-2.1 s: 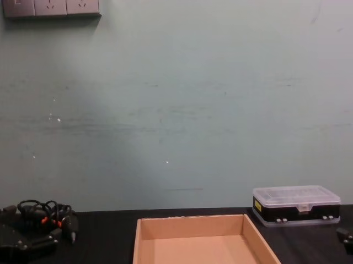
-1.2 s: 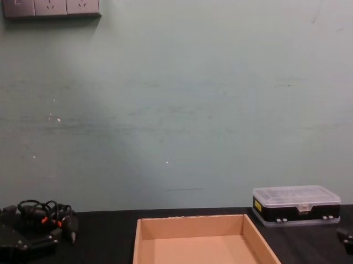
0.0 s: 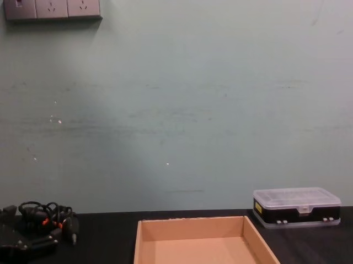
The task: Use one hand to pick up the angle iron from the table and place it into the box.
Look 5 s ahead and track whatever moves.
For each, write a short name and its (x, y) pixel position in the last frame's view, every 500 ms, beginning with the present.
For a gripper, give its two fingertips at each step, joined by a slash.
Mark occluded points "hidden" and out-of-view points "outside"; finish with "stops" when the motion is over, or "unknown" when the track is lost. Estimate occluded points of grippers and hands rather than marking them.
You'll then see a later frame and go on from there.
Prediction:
silver angle bracket: hidden hidden hidden hidden hidden hidden hidden (291, 245) (251, 231) (222, 225) (216, 232)
robot's right gripper: outside outside outside outside outside outside outside (285, 239)/(288, 236) (240, 217)/(244, 214) (214, 224)/(217, 221) (209, 232)/(212, 230)

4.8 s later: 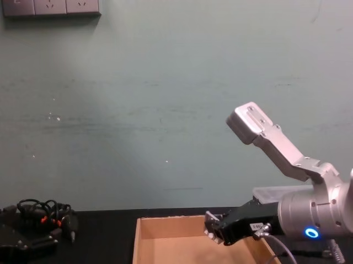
silver angle bracket: (215, 227) (218, 239) (219, 243) (220, 248) stops
robot's right gripper: (209, 226)/(212, 224) (213, 237)/(216, 235) (210, 239)/(217, 234) (202, 245)/(223, 228) (198, 248)/(227, 225) (196, 242)/(227, 220) (196, 237)/(231, 216) (210, 256)/(248, 233) outside outside outside

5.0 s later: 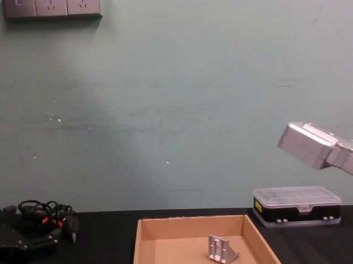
robot's right gripper: outside outside outside outside outside outside outside outside outside (216, 207)/(221, 204) (195, 203)/(200, 200)

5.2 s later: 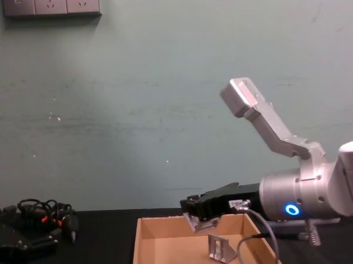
silver angle bracket: (200, 219) (186, 243) (188, 250) (186, 254) stops
robot's right gripper: (184, 207)/(189, 204) (169, 230)/(173, 227) (171, 237)/(176, 234) (164, 240)/(179, 230) (154, 242)/(184, 223) (150, 235)/(183, 214) outside/(201, 243) outside outside outside outside

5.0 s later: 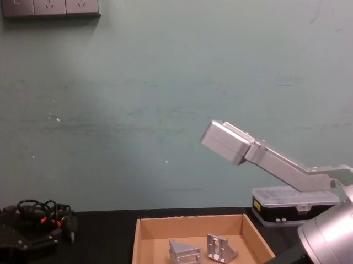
silver angle bracket: hidden hidden hidden hidden hidden hidden hidden (170, 257) (192, 239) (210, 245) (214, 252)
robot's right gripper: outside outside outside outside outside outside outside (163, 255)/(176, 240) (184, 231)/(199, 220) (202, 243)/(216, 232) (207, 251)/(221, 241)

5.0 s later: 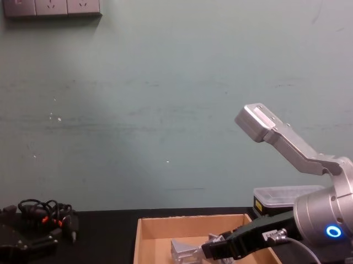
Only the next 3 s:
silver angle bracket: (214, 252) (215, 256) (217, 263) stops
robot's right gripper: (207, 251)/(221, 241) (208, 255)/(222, 245) (204, 258)/(226, 242) (200, 261)/(230, 239) (200, 257)/(231, 233) (216, 222)/(251, 198) (242, 205)/(281, 183)

